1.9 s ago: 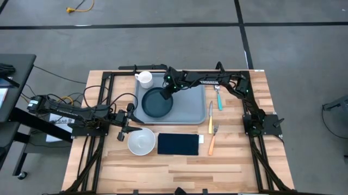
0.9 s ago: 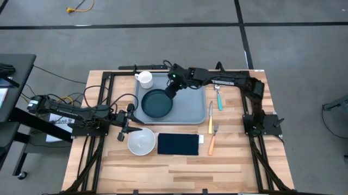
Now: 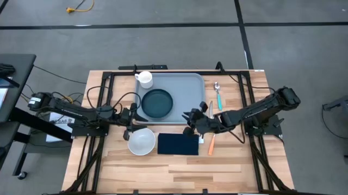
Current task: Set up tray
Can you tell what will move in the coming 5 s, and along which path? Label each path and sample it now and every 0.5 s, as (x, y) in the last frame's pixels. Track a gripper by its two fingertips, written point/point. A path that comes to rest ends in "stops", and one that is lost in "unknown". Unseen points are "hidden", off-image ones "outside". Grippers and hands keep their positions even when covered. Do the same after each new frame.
white bowl: (141, 141) (141, 141) (141, 141) (140, 142) (137, 144) (139, 145) (138, 144) (139, 144) (137, 142) (135, 139) (140, 128)
robot's left gripper: (149, 121)/(147, 126) (150, 124)/(150, 128) (138, 143)/(136, 147) (133, 143)/(131, 147) (131, 143)/(129, 147) (136, 135)/(134, 140) (131, 146)/(128, 150) (128, 147)/(125, 151) (129, 145)/(126, 149) (126, 148)/(126, 148) (125, 144)/(125, 144)

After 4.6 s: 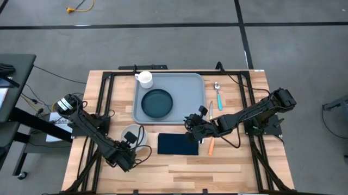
white bowl: (134, 138) (141, 125) (149, 112) (153, 104) (153, 101) (153, 99) (152, 99) (153, 99) stops
robot's left gripper: (126, 148)/(126, 148) (125, 141)/(125, 141) (136, 127)/(136, 127) (146, 110)/(146, 110) (150, 106)/(150, 106) (147, 109)/(147, 109) (146, 109)/(146, 109) (148, 109)/(148, 110) stops
robot's right gripper: (184, 120)/(185, 118) (184, 120)/(185, 118) (184, 120)/(185, 118) (183, 121)/(184, 119) (177, 129)/(178, 127) (181, 125)/(181, 123) stops

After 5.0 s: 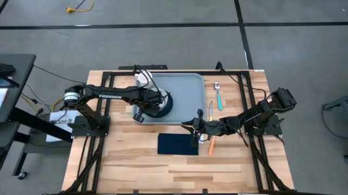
robot's left gripper: (149, 110)/(149, 110) (149, 110)/(149, 111) (151, 108)/(149, 111) (151, 107)/(149, 112) (146, 108)/(144, 112) (145, 110)/(143, 115) (160, 126)/(158, 132) (145, 111)/(145, 117) (140, 109)/(140, 115) stops
robot's right gripper: (181, 126)/(182, 124) (181, 126)/(182, 124) (181, 126)/(182, 124) (181, 126)/(182, 124) (181, 126)/(182, 124) (181, 126)/(182, 124) (183, 131)/(183, 129) (187, 137)/(187, 135) (187, 142)/(187, 140) (192, 153)/(192, 150) (185, 153)/(186, 151)

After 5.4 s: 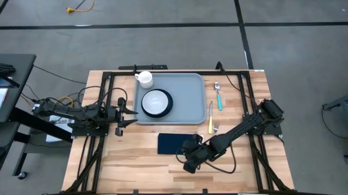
folded navy napkin: (178, 144) (178, 144) (178, 144) (178, 144) (178, 144) (178, 145) (183, 141) (192, 140) (192, 142) (197, 132) (200, 128)
robot's right gripper: (183, 154)/(184, 152) (180, 158)/(181, 156) (183, 158)/(184, 153) (186, 157)/(188, 150) (189, 156)/(191, 151) (189, 154)/(189, 153) (194, 145)/(194, 145) (201, 138)/(201, 138) (198, 141)/(198, 141) (197, 130)/(197, 130) (218, 126)/(218, 126)

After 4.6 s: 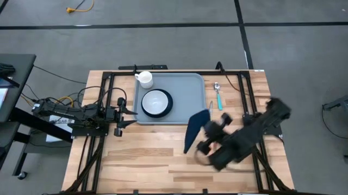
folded navy napkin: (198, 129) (201, 127) (204, 125) (197, 115) (192, 107) (188, 102) (185, 99) stops
robot's left gripper: (138, 114)/(137, 120) (137, 119)/(136, 125) (137, 120)/(136, 126) (137, 120)/(136, 126) (138, 121)/(136, 127) stops
robot's right gripper: (202, 125)/(202, 125) (217, 129)/(217, 129) (210, 122)/(210, 122) (202, 107)/(202, 107) (193, 97)/(193, 97) (188, 93)/(188, 93) (185, 91)/(185, 90) (184, 92)/(186, 88) (184, 87)/(188, 81) (185, 99)/(186, 97) (207, 109)/(207, 108)

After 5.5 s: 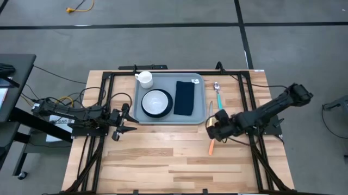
orange-handled fork: (213, 140) (213, 140) (213, 140) (213, 140) (215, 140) (222, 141) (216, 131) (203, 119) (190, 108) (180, 99) (182, 100)
robot's right gripper: (215, 125)/(215, 125) (211, 137)/(214, 135) (210, 139)/(217, 137) (211, 139)/(217, 138) (215, 139)/(219, 138) (221, 138)/(222, 138) (216, 131)/(216, 131) (192, 103)/(193, 102) (180, 92)/(181, 92) (180, 95)/(181, 95) (184, 95)/(184, 95)

